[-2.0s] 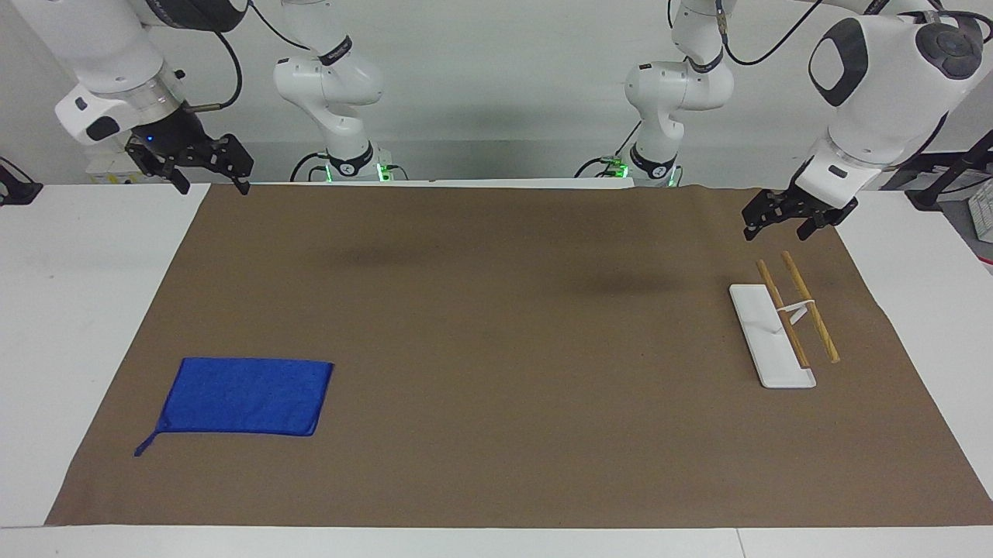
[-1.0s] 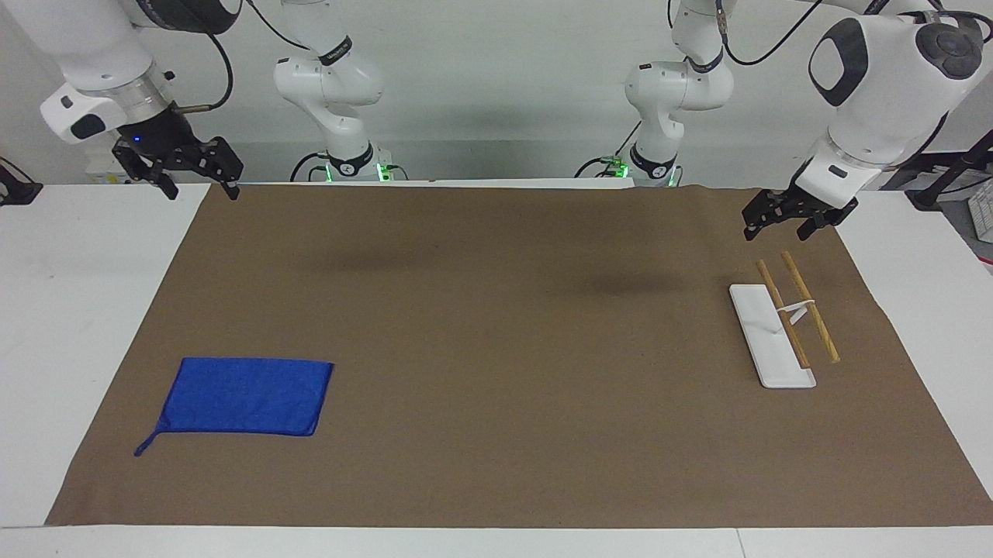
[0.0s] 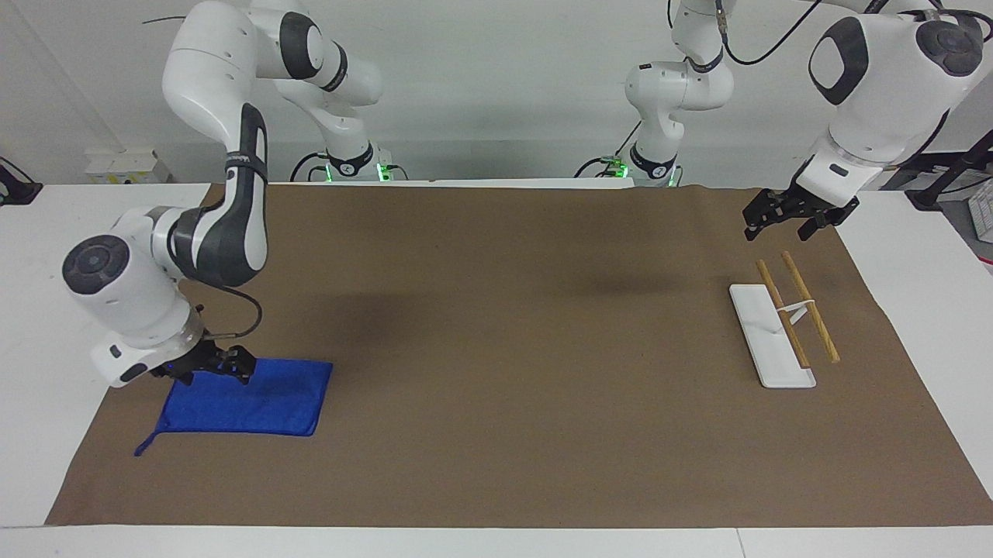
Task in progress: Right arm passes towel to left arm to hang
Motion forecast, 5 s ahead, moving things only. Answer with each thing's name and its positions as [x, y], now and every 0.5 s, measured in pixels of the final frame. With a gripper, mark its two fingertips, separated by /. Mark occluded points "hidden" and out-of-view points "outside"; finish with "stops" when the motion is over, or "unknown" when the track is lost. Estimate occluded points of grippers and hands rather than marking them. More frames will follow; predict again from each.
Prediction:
blue towel: [245, 397] [245, 397] [245, 397] [245, 397] [255, 392] [279, 378] [335, 355] [438, 322] [538, 294] [587, 283] [600, 278]
robot's left gripper: [752, 236]/[801, 235] [751, 236]/[801, 235] [751, 236]/[800, 236] [750, 237]/[800, 236] [750, 237]/[800, 236] [750, 237]/[800, 236] [750, 236]/[799, 236] [733, 242]/[777, 232] [678, 251]/[700, 226] [642, 269]/[640, 235] [642, 279]/[631, 246]
robot's right gripper: [192, 380]/[244, 380] [214, 398]/[262, 397] [227, 403]/[271, 402] [231, 402]/[271, 402] [247, 403]/[253, 403] [257, 385]/[259, 385] [321, 352]/[323, 352] [428, 318]/[430, 318] [532, 288]/[534, 289] [583, 280]/[584, 281] [592, 271]/[593, 272]

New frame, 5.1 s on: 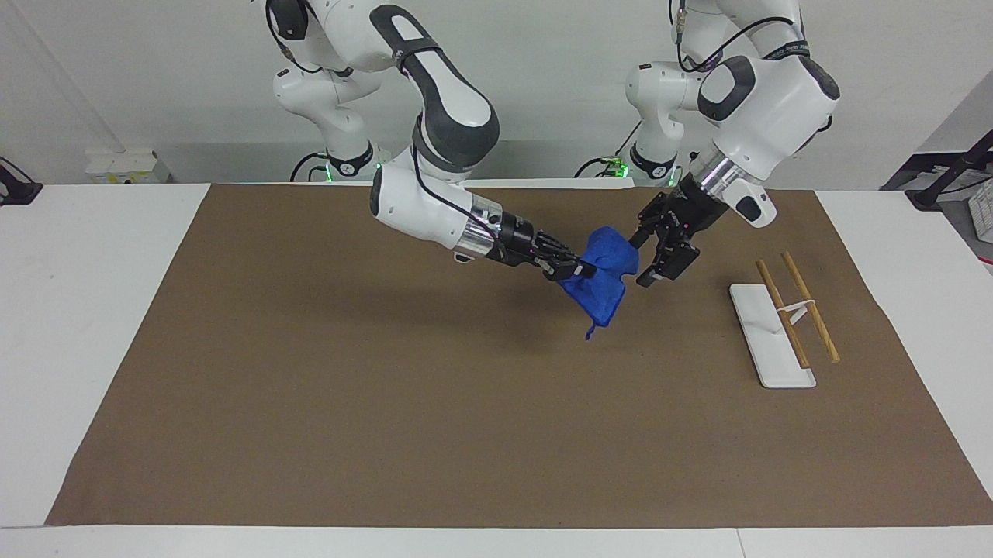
blue towel: [602, 276] [602, 276] [602, 277] [600, 284] [600, 284] [599, 290] [621, 296] [671, 302] [735, 298] [769, 295] [803, 299]
robot's left gripper: [643, 283]/[632, 250] [633, 291]/[623, 260] [620, 297]/[609, 272] [615, 290]/[612, 284] [614, 290]/[613, 286] [616, 289]/[615, 287] [633, 294]/[632, 292] [691, 297]/[690, 295] [756, 291]/[755, 289] [794, 289]/[793, 288] [837, 290]/[835, 289]
robot's right gripper: [592, 271]/[593, 272] [592, 271]/[593, 272] [592, 270]/[593, 272] [592, 270]/[593, 272] [591, 270]/[593, 273] [583, 268]/[592, 278] [483, 308]/[521, 313] [297, 325]/[347, 329] [184, 249]/[241, 253] [163, 178]/[223, 184] [178, 179]/[237, 182]

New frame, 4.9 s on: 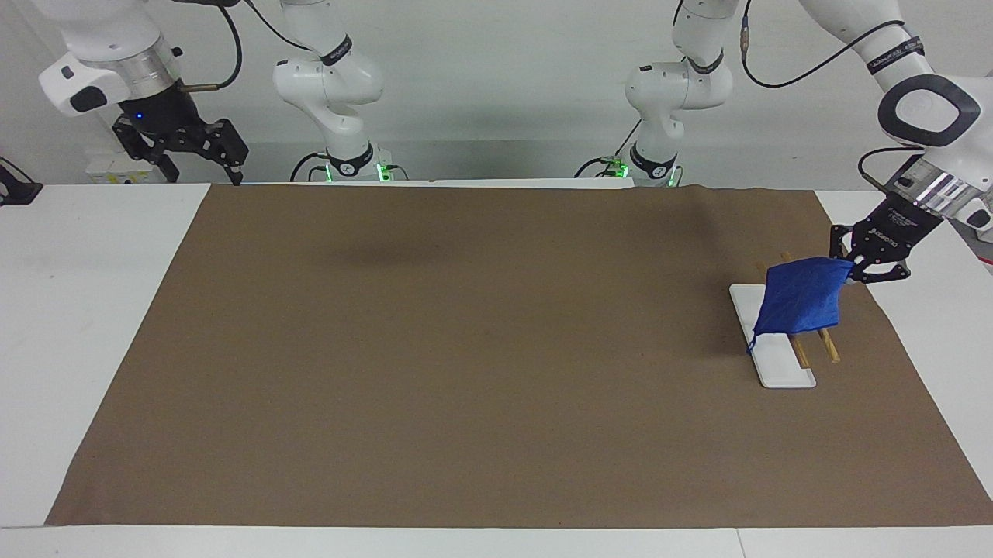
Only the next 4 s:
blue towel: [801, 298] [818, 307] [817, 312] [811, 315] [805, 320] stops
robot's left gripper: [833, 289]/[831, 288] [867, 301]/[865, 300] [868, 309]/[866, 308] [865, 309]/[859, 304] [872, 312]/[852, 290] [865, 309]/[859, 279] [797, 287]/[825, 262] [761, 259]/[810, 249] [761, 259]/[810, 249]

